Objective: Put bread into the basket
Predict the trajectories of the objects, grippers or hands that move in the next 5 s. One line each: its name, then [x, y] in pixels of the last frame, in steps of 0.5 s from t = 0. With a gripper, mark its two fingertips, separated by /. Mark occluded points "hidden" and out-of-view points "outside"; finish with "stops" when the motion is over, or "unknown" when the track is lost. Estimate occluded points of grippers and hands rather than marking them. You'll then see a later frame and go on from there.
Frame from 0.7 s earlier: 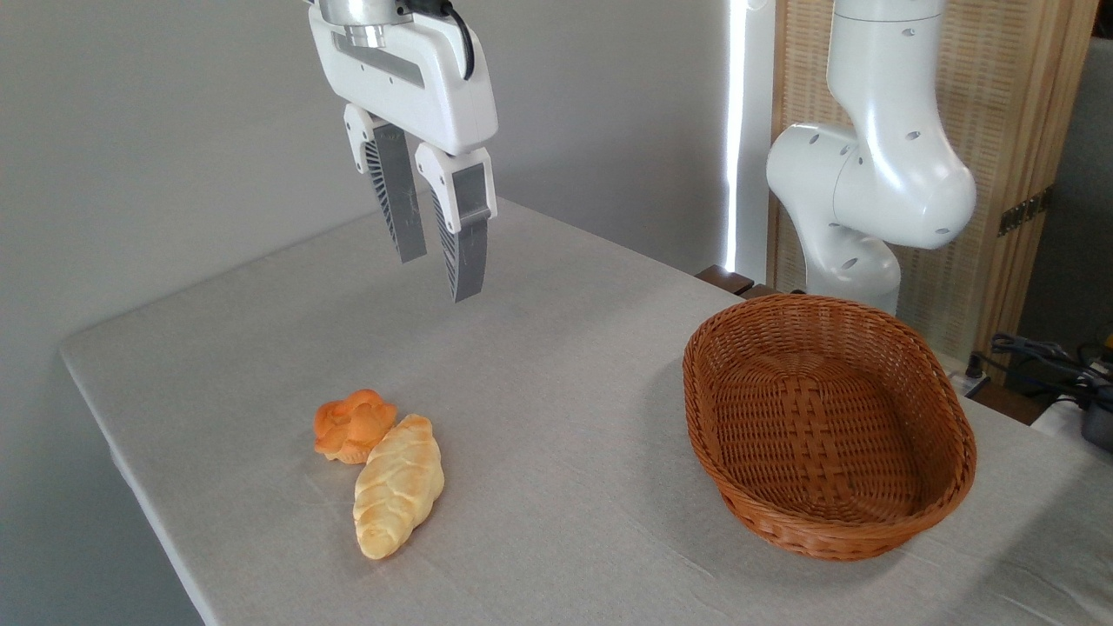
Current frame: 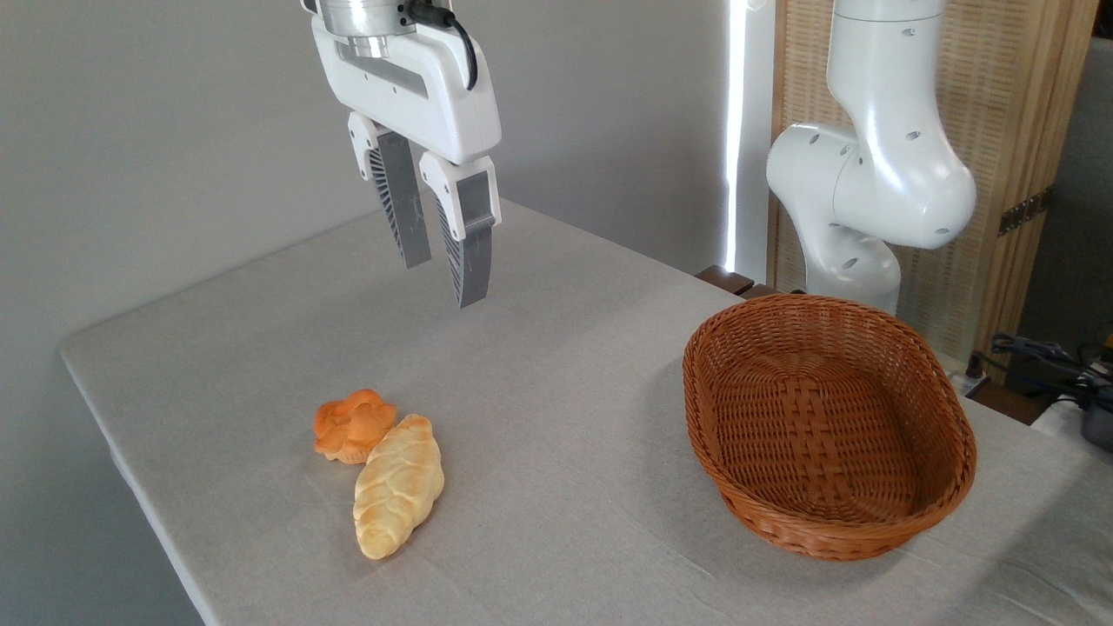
round orange bread bun: [355, 428] [355, 428] [355, 428] [354, 427] [351, 424] [351, 421] [466, 399] [610, 373] [753, 346] [777, 404] [800, 463]
robot gripper: [419, 264]/[473, 304] [382, 327]/[423, 373] [349, 379]/[378, 430] [334, 389]/[359, 438] [333, 398]/[356, 434] [340, 407]/[351, 425] [454, 386]/[465, 401] [596, 358]/[609, 373] [737, 330]/[753, 346] [721, 336]/[749, 375] [704, 343]/[744, 403]

